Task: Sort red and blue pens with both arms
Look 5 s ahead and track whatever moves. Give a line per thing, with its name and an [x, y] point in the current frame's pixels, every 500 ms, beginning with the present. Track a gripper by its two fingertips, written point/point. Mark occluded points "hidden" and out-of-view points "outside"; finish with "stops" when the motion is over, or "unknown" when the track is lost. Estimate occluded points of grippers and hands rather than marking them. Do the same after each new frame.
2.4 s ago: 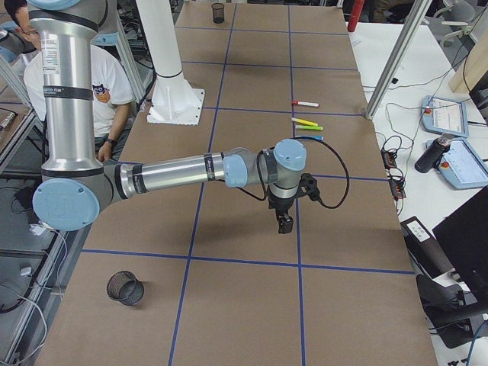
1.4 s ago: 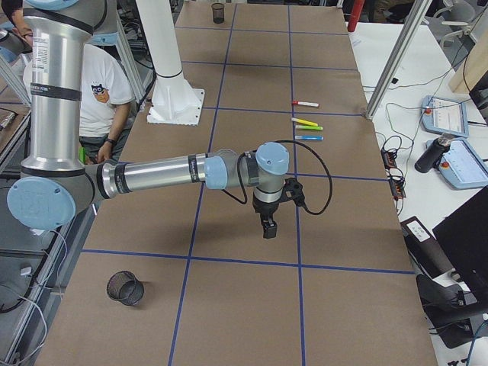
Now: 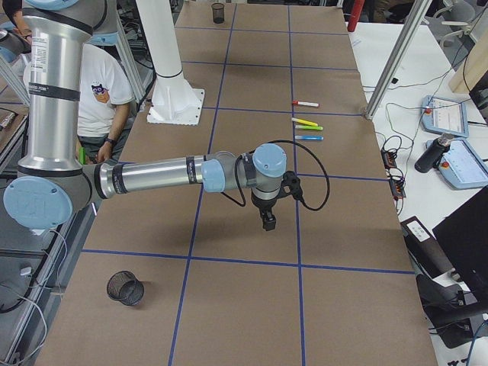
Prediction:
robot's left gripper: outside/[264, 4] outside/[267, 4] [271, 14]/[270, 18] [275, 34]/[273, 39] [280, 58]/[279, 65] [290, 79]/[289, 88] [296, 89]/[295, 98] [294, 95]/[293, 102] [294, 99]/[293, 105] [294, 102]/[294, 103] [296, 98]/[296, 100]
robot's right gripper: [258, 203]/[266, 226] [264, 196]/[272, 219] [270, 185]/[278, 208] [274, 178]/[281, 199] [279, 159]/[285, 179] [279, 153]/[285, 172] stops

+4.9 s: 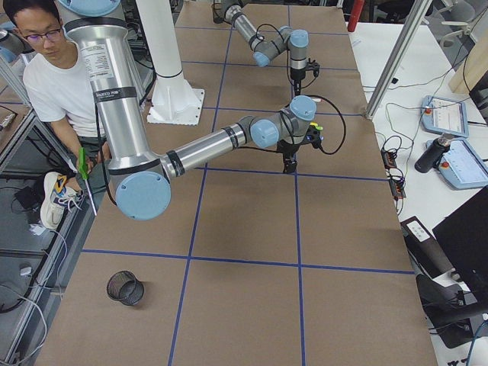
white pen with red cap: [308, 99] [302, 84] [290, 58] [276, 32] [269, 18] hidden hidden hidden hidden [213, 2] [215, 6]
robot's left gripper: [296, 100]/[296, 101] [291, 87]/[291, 88] [280, 56]/[281, 57] [268, 24]/[268, 25] [248, 12]/[249, 13] [241, 1]/[241, 2] outside outside outside stops
robot's right gripper: [279, 153]/[285, 172] [279, 146]/[284, 164] [279, 142]/[283, 159] [279, 139]/[283, 156] [284, 135]/[287, 152] [285, 131]/[288, 147] [286, 127]/[288, 143] [290, 124]/[292, 140] [294, 124]/[296, 139] [296, 121]/[297, 136] [297, 122]/[298, 137]

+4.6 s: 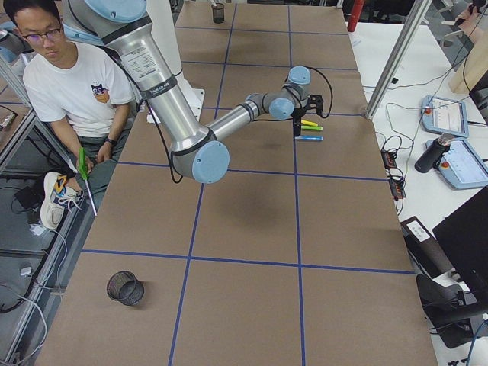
white pen with red cap: [213, 2] [215, 7] [217, 11] stops
blue pen: [309, 138] [309, 138] [309, 138] [309, 138] [309, 138] [309, 138] [309, 138] [310, 138] [311, 137] [314, 139] [322, 146]
robot's left gripper: outside outside outside outside outside outside outside outside outside outside outside/[281, 3]
robot's right gripper: [296, 120]/[297, 136] [298, 122]/[299, 137] [301, 122]/[301, 137] [303, 123]/[302, 137] [300, 125]/[299, 138] [301, 129]/[300, 141] [302, 131]/[301, 141] [300, 132]/[299, 141] [299, 136]/[299, 139] [304, 133]/[304, 135] [311, 139]/[310, 141]

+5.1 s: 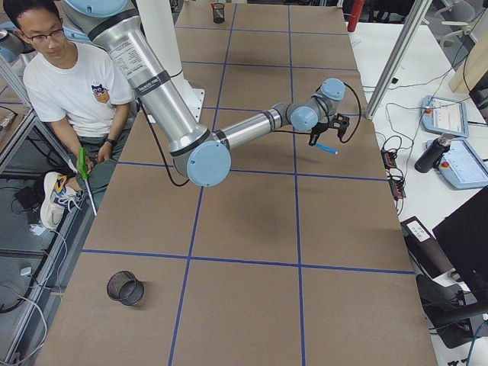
blue pen: [324, 148] [322, 175] [321, 202] [289, 230] [250, 258] [205, 273] [156, 270] [126, 271] [117, 275] [118, 280] [119, 284]
robot's left gripper: [283, 1]/[283, 5] [288, 3]/[288, 7] [289, 3]/[289, 7] [289, 6]/[289, 10] stops
robot's right gripper: [312, 142]/[311, 145] [310, 160]/[309, 163] [305, 202]/[304, 206] [286, 247]/[286, 251] [242, 266]/[242, 271] [185, 267]/[184, 272] [143, 260]/[142, 265] [114, 260]/[111, 266] [104, 265]/[102, 270] [103, 272]/[100, 277] [106, 276]/[103, 282]

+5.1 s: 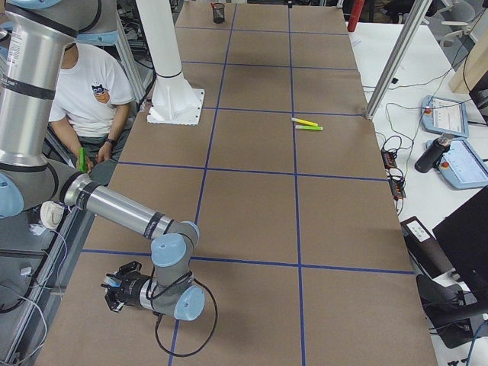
robot's left gripper: [292, 8]/[290, 11] [293, 7]/[290, 11] [291, 7]/[289, 11] [287, 6]/[285, 12] [280, 7]/[279, 13] [277, 7]/[275, 13] [275, 5]/[274, 11] [274, 0]/[274, 5] outside stops
robot's right gripper: [108, 276]/[104, 283] [125, 272]/[117, 290] [178, 255]/[174, 279] [227, 240]/[231, 268] [260, 230]/[265, 258] [278, 215]/[285, 242] [285, 207]/[291, 232] [287, 202]/[291, 226] [287, 198]/[292, 222] [286, 194]/[291, 218] [285, 190]/[290, 214]

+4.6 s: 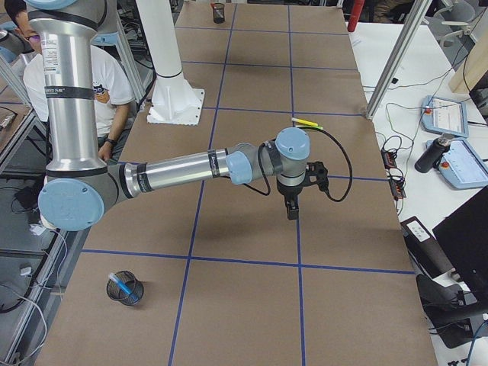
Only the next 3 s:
robot's right gripper: [286, 193]/[291, 216] [284, 190]/[289, 213] [283, 186]/[289, 209] [279, 184]/[283, 208] stops

